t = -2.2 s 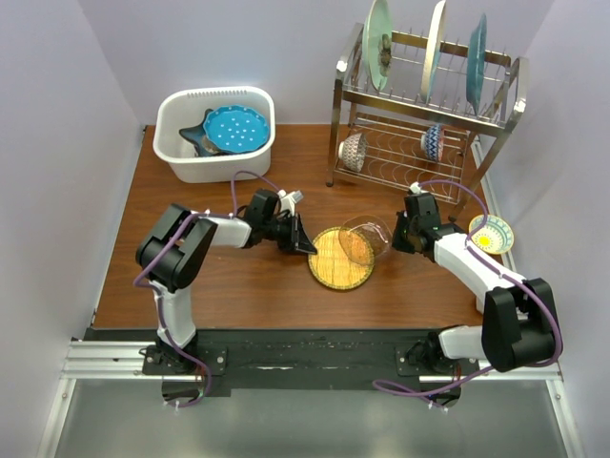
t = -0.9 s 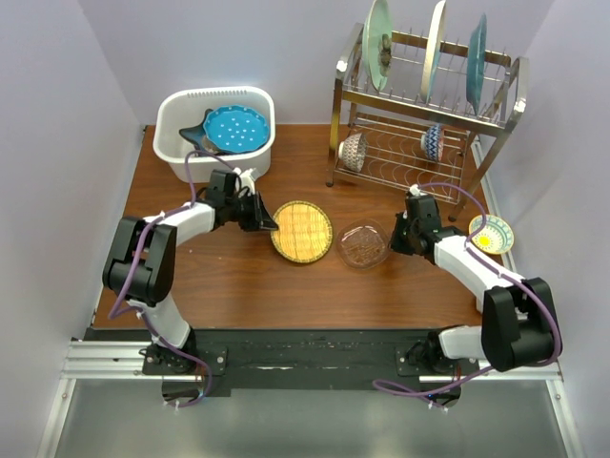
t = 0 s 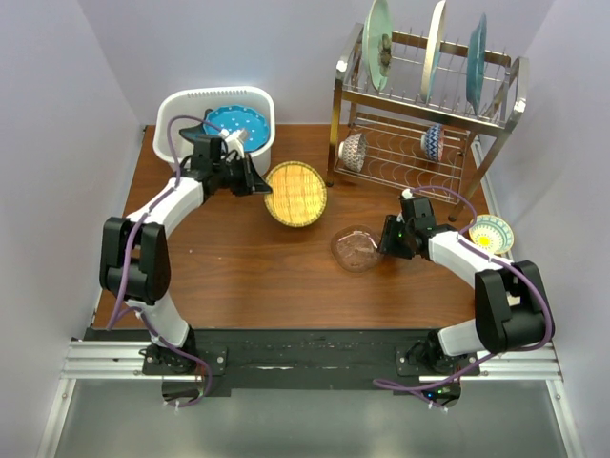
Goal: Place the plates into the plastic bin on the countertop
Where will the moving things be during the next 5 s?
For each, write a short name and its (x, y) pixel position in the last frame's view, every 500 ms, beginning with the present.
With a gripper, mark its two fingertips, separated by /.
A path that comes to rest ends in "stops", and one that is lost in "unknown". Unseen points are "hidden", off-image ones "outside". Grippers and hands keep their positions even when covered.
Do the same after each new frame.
yellow woven plate: (295, 194) (285, 173) (278, 148) (268, 133) (250, 115) (235, 108) (229, 112) (226, 119) (226, 124) (232, 127) (238, 129)
robot's left gripper: (270, 190)/(271, 190) (258, 173)/(258, 173) (250, 147)/(250, 147) (242, 134)/(242, 134) (224, 121)/(224, 121) (209, 114)/(209, 114) (205, 118)/(205, 118) (204, 127)/(204, 127) (205, 131)/(205, 131) (202, 132)/(206, 128) (194, 127)/(204, 116)

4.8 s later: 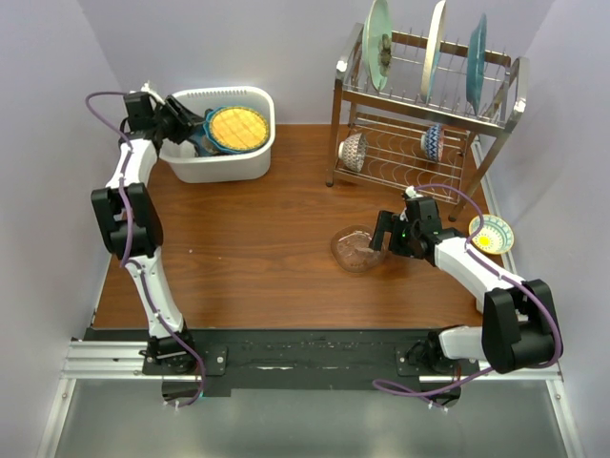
clear glass plate: (357, 248) (357, 248) (357, 248) (357, 248) (357, 248) (356, 248) (351, 248) (346, 247) (342, 246) (335, 242) (319, 218)
robot's left gripper: (197, 129)/(205, 120) (190, 125)/(204, 112) (247, 148)/(268, 146) (285, 233)/(305, 235) (299, 237)/(317, 236) (312, 245)/(329, 244) (326, 249)/(335, 247) (331, 252)/(331, 252) (323, 244)/(323, 244) (314, 240)/(314, 240) (297, 215)/(297, 215)
robot's right gripper: (371, 245)/(400, 250) (370, 246)/(399, 252) (365, 249)/(393, 256) (360, 247)/(387, 254) (358, 245)/(384, 252) (354, 243)/(379, 250) (347, 241)/(371, 248) stops

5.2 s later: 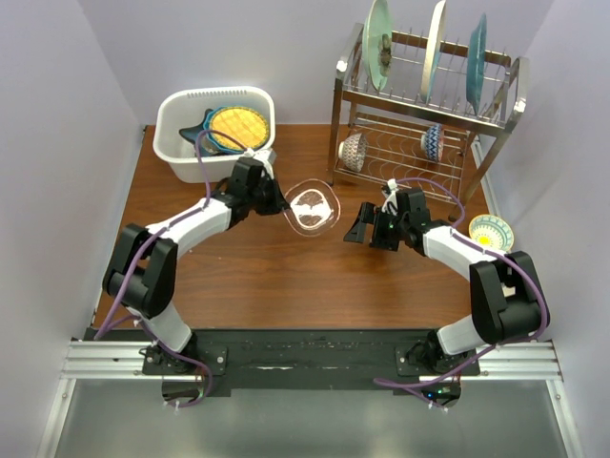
clear glass plate: (312, 207) (294, 177) (277, 147) (262, 123) (252, 115) (240, 118) (239, 124) stops
robot's left gripper: (288, 207)/(288, 207) (272, 170)/(272, 170) (256, 147)/(256, 147) (239, 122)/(239, 122) (229, 118)/(229, 118) (218, 124)/(218, 124) (207, 130)/(225, 120) (198, 121)/(222, 108) (199, 123)/(222, 110) (198, 136)/(223, 125) (218, 182)/(244, 174)
robot's right gripper: (345, 238)/(368, 244) (344, 239)/(367, 244) (344, 239)/(367, 245) (344, 239)/(366, 245) (343, 240)/(366, 246) (343, 240)/(366, 246) (343, 240)/(366, 246) (344, 241)/(367, 247) (344, 242)/(367, 247) (356, 232)/(383, 235) (383, 220)/(415, 223)

